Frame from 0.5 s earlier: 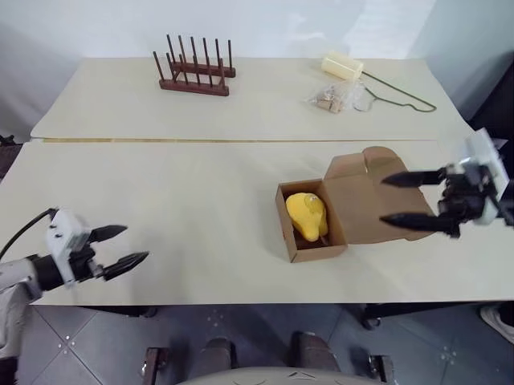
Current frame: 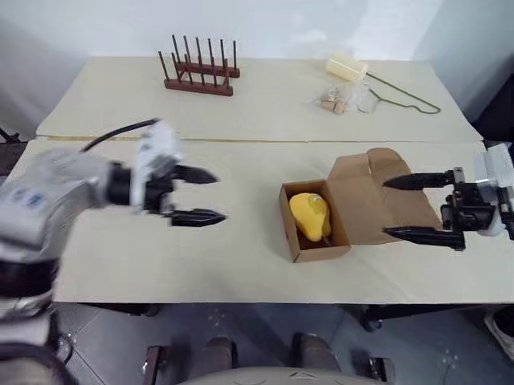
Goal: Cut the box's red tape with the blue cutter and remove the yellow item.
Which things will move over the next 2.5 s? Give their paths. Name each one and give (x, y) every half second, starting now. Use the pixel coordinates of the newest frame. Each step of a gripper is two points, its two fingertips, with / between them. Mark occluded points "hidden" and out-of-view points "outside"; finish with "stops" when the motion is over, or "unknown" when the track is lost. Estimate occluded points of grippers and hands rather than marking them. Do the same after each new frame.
yellow plush toy: (311, 216) (308, 216) (318, 216) (318, 195) (249, 135) (122, 215)
left gripper: (218, 180)/(227, 217) (320, 184)/(312, 218) (322, 193)/(314, 216) (317, 176)/(315, 190) (228, 134)/(229, 139) (100, 214)/(113, 218)
right gripper: (382, 184)/(381, 230) (402, 199)/(400, 243) (396, 202)/(389, 246) (390, 193)/(379, 236) (358, 184)/(349, 226) (301, 197)/(300, 243)

